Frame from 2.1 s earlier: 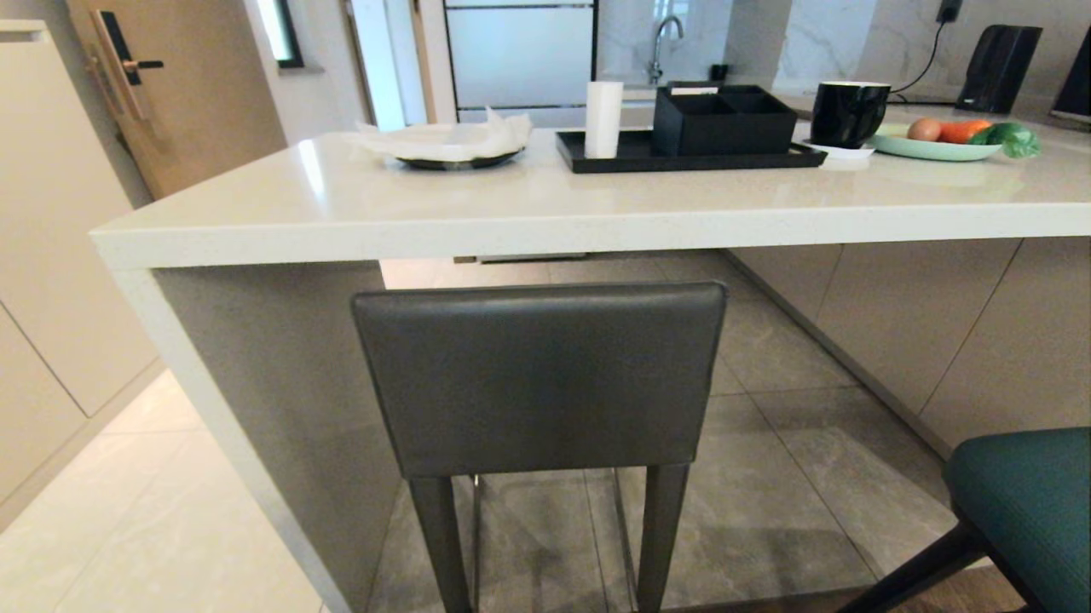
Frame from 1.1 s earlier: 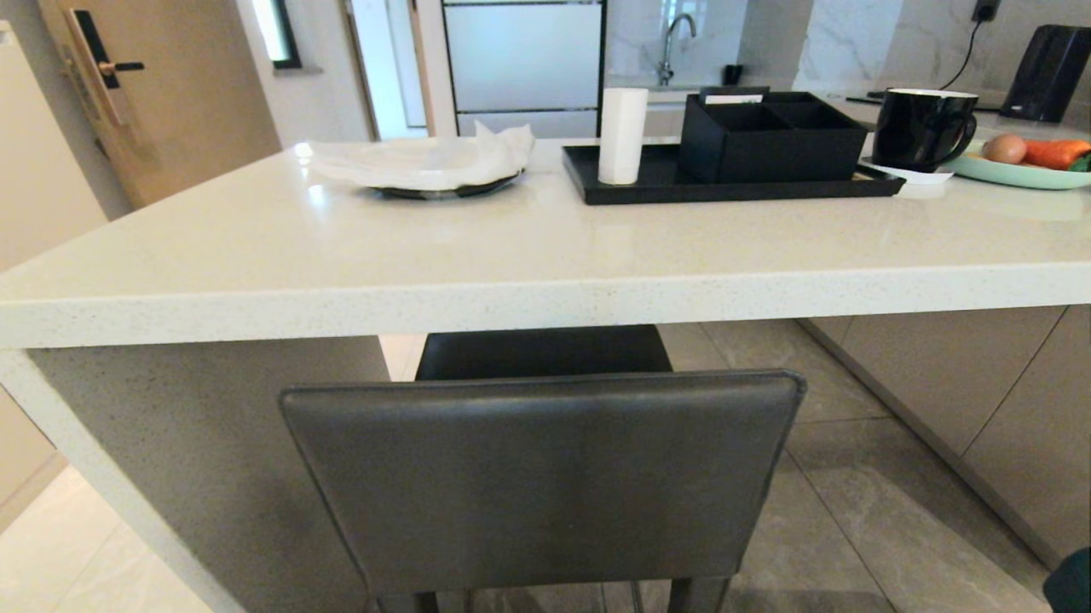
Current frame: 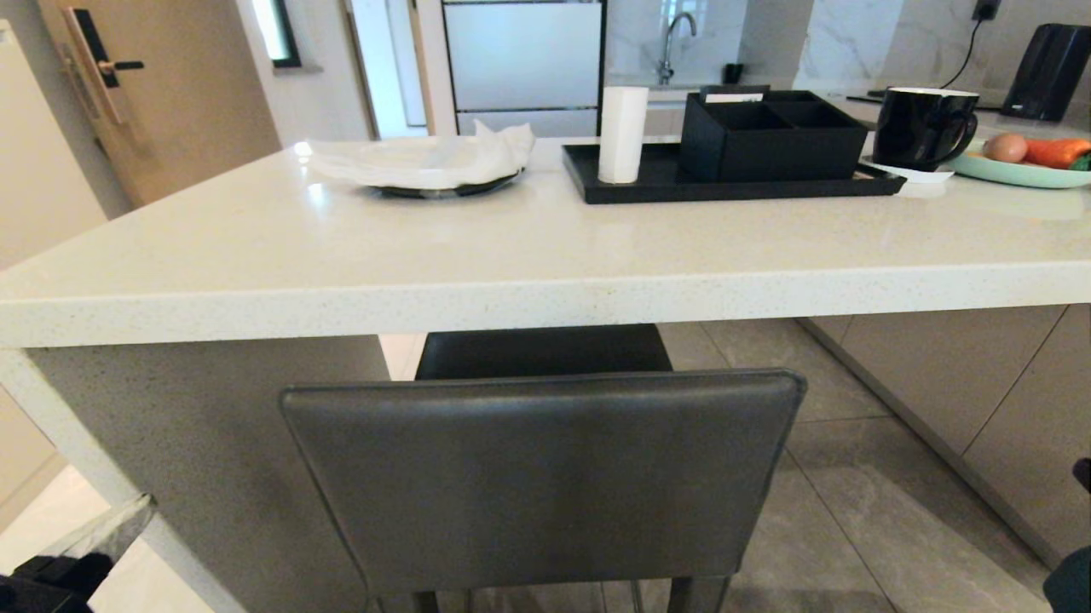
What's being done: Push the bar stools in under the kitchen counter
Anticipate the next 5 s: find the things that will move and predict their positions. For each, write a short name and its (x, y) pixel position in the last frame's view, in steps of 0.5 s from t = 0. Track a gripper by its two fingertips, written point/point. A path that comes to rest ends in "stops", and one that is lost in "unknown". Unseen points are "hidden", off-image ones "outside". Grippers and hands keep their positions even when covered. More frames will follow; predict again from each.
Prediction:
teal bar stool: (1074, 587) (1074, 587) hidden hidden hidden hidden (1074, 587) (1074, 587) hidden hidden (1060, 559)
robot's left gripper: (154, 488)/(158, 488) (251, 456)/(254, 457) (242, 431)/(288, 437) (230, 442)/(299, 447) (241, 455)/(297, 484) (275, 469)/(313, 520) (311, 460)/(329, 521) (340, 427)/(354, 483) (377, 441)/(384, 497) (395, 445)/(399, 510) (395, 446)/(399, 514)
robot's right gripper: (1074, 453)/(1076, 454) (983, 520)/(985, 520) (973, 513)/(1031, 522) (913, 507)/(982, 508) (858, 526)/(900, 492) (803, 510)/(816, 451) (778, 505)/(777, 439) (752, 497)/(751, 434) (722, 496)/(718, 430) (705, 503)/(702, 436) (703, 504)/(702, 436)

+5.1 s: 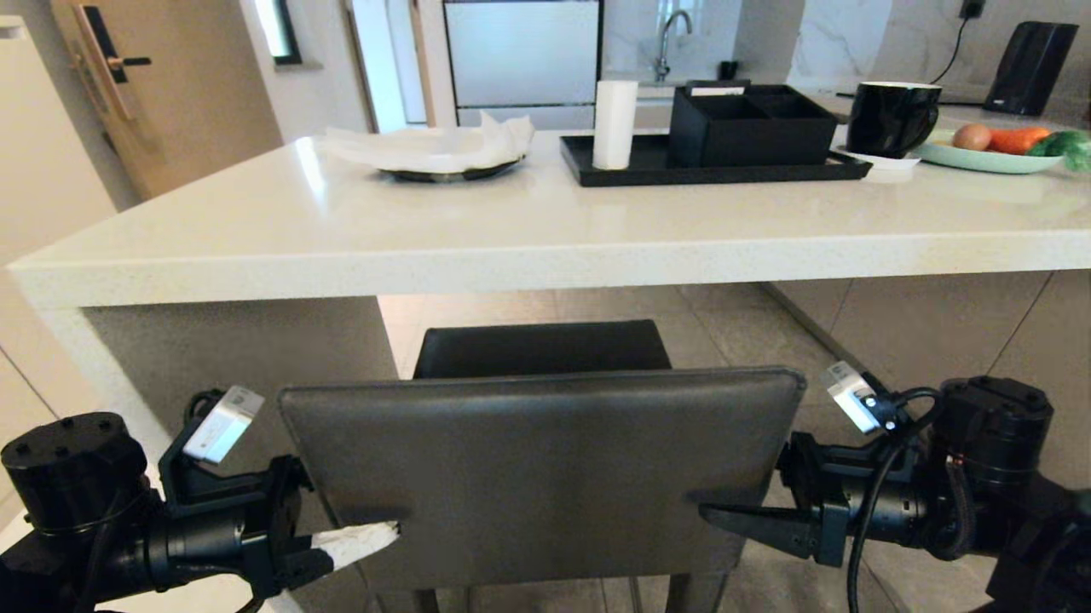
gray leather bar stool: (542, 472) (543, 466) (545, 468) (548, 470) (551, 475) (551, 477) (551, 476) (551, 475) (527, 468) (510, 463) (510, 463)
teal bar stool: (1060, 559) (1014, 522) (989, 484) (970, 455) (957, 437) stops
robot's left gripper: (394, 449)/(398, 519) (395, 448)/(398, 520) (394, 447)/(397, 521) (398, 447)/(405, 522) (398, 447)/(407, 519) (384, 449)/(401, 516) (343, 450)/(364, 515) (287, 415)/(317, 472) (164, 368)/(252, 373) (130, 345)/(236, 342) (168, 356)/(266, 350)
robot's right gripper: (701, 502)/(701, 436) (699, 496)/(702, 432) (702, 500)/(704, 433) (706, 506)/(707, 436) (708, 512)/(708, 441) (714, 515)/(714, 445) (766, 521)/(769, 460) (833, 471)/(865, 429) (914, 352)/(1011, 355) (977, 332)/outside (991, 323)/outside

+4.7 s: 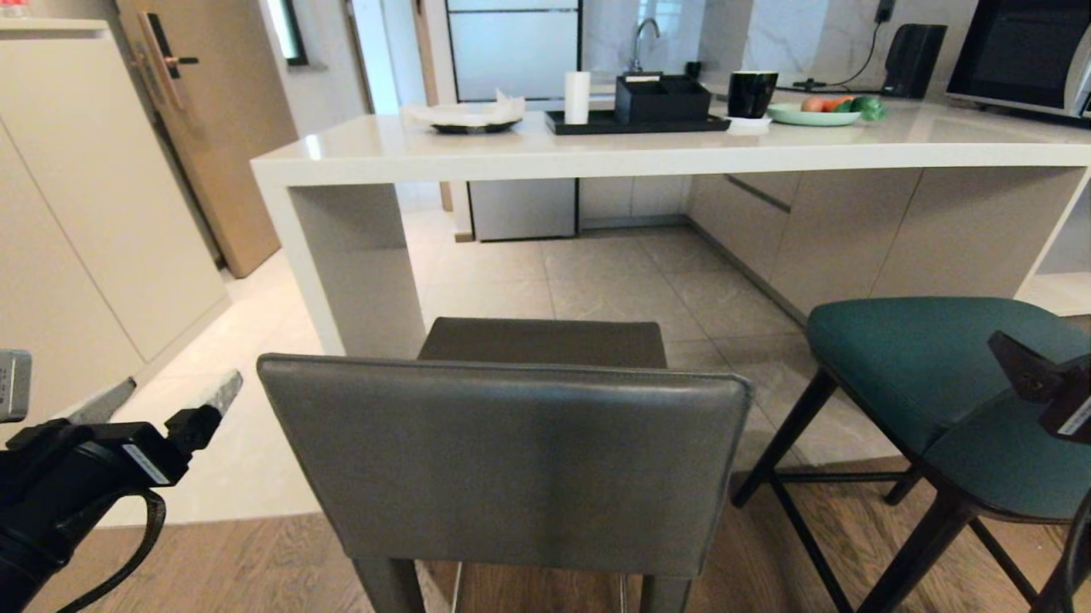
gray leather bar stool: (510, 463) (513, 463) (562, 462) (588, 461) stops
robot's left gripper: (137, 369)/(240, 361) (218, 349)/(309, 349) (299, 355)/(385, 370) (214, 330)/(308, 333) (94, 297)/(206, 297) outside/(5, 308) outside outside outside outside outside
robot's right gripper: (985, 327)/outside (991, 325)/outside (987, 329)/outside (989, 325)/outside (1069, 327)/outside outside outside outside outside outside outside

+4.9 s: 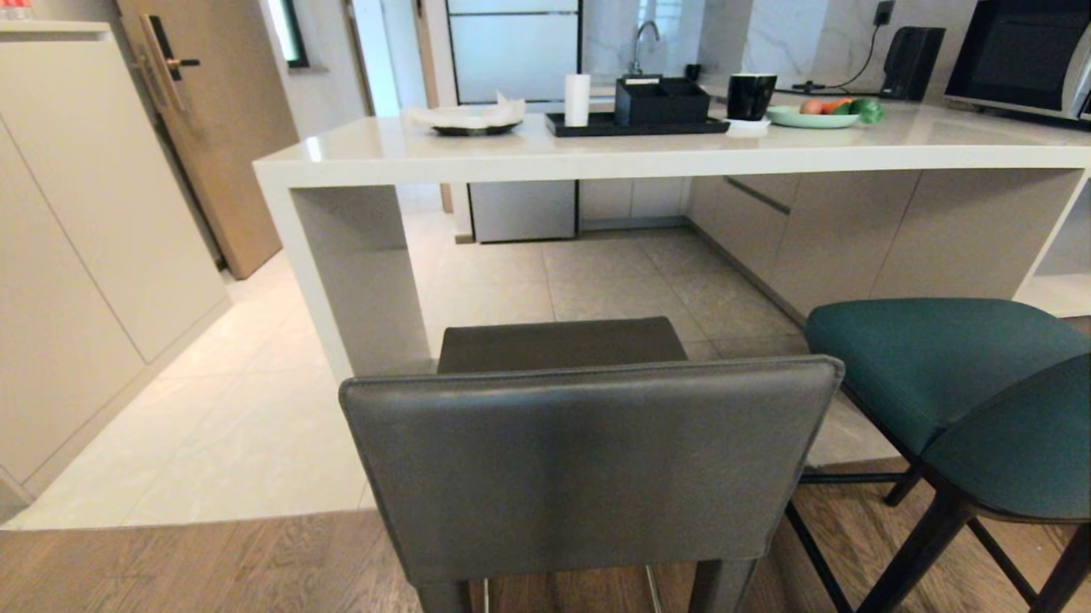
gray leather bar stool: (588, 461) (588, 461) (588, 461) (585, 452) (583, 448) (515, 448) (420, 450) (337, 451) (258, 451) (198, 451) (169, 448)
teal bar stool: (955, 436) (955, 436) (955, 436) (943, 430) (940, 428) (926, 426) (901, 426) (872, 427) (835, 428) (769, 429) (672, 430)

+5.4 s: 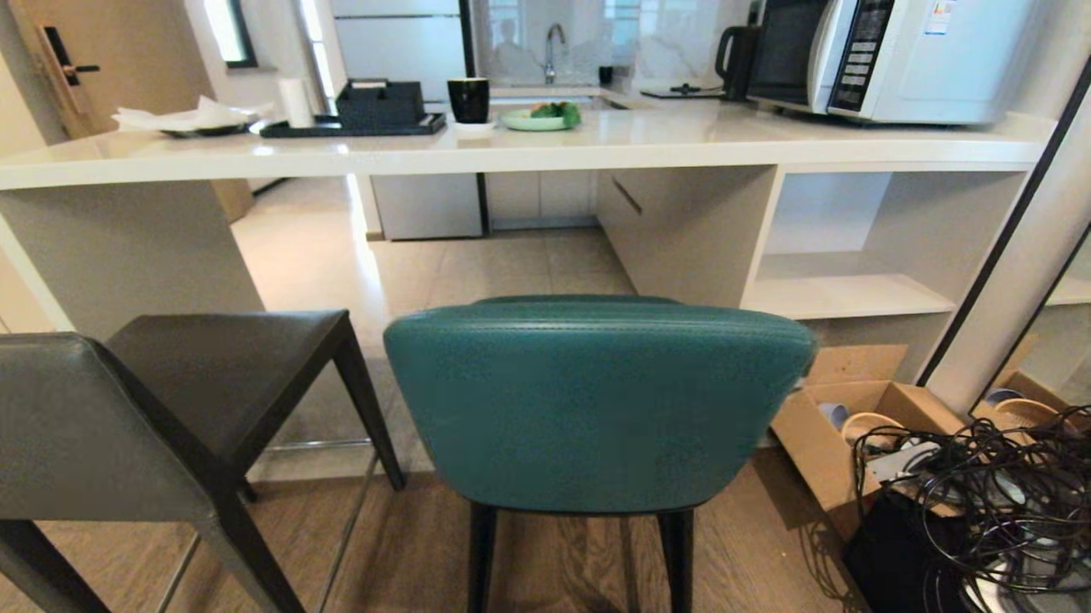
gray leather bar stool: (147, 446) (136, 444) (127, 465) (117, 485) stops
teal bar stool: (595, 431) (571, 431) (577, 451) (587, 475) (590, 482) (590, 482) (590, 482) (589, 482) (587, 480) (574, 468) (560, 450)
robot's left gripper: outside outside outside outside outside (104, 509)/(107, 510) (262, 400)/(265, 401) (333, 391)/(335, 391) (363, 423)/(366, 424) (380, 415)/(382, 416) (395, 411)/(397, 412)
robot's right gripper: outside outside outside outside outside outside (932, 404)/(934, 404) (832, 407)/(834, 407) (802, 416)/(803, 416) (767, 408)/(769, 408) (730, 372)/(732, 371)

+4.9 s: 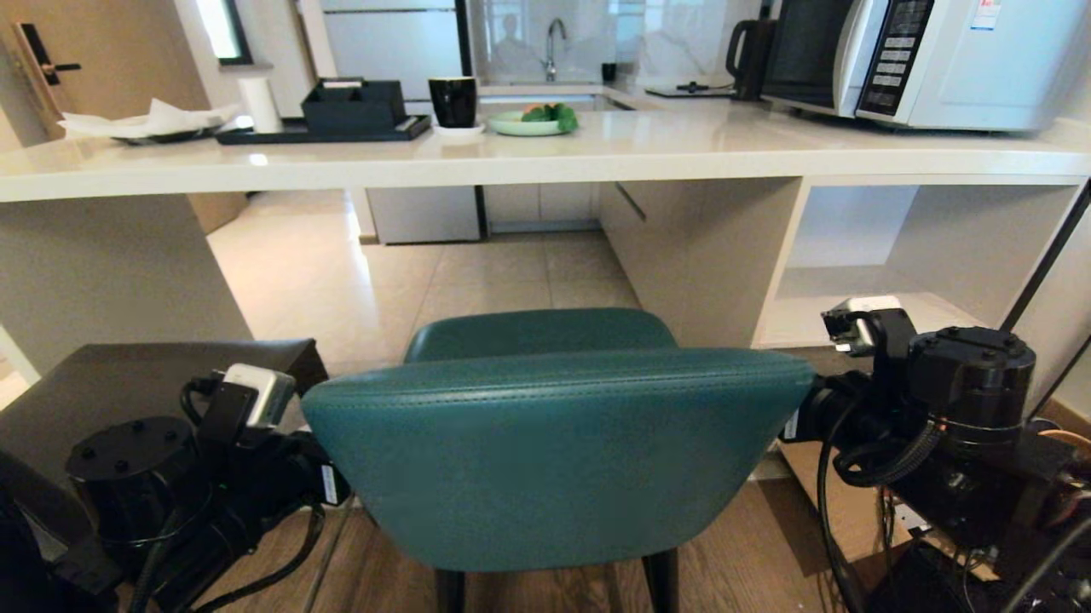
teal bar stool: (557, 451) (572, 440) (568, 433) (569, 422) (569, 412) (555, 403) (557, 392) (573, 381) (571, 375) stops
robot's left gripper: (392, 414)/(395, 415) (412, 376)/(414, 377) (408, 361)/(410, 361) (407, 337)/(409, 338) (423, 315)/(425, 316) (418, 311)/(420, 312) (426, 295)/(428, 295) (444, 291)/(446, 292) (452, 288)/(453, 288) (455, 295)/(457, 295) (416, 276)/(418, 276)
robot's right gripper: (731, 374)/(732, 373) (747, 365)/(748, 364) (734, 340)/(735, 339) (712, 321)/(714, 321) (728, 310)/(729, 310) (705, 290)/(707, 290) (708, 283)/(709, 282) (717, 271)/(718, 271) (711, 258)/(712, 258) (714, 263)/(716, 263) (750, 250)/(751, 250)

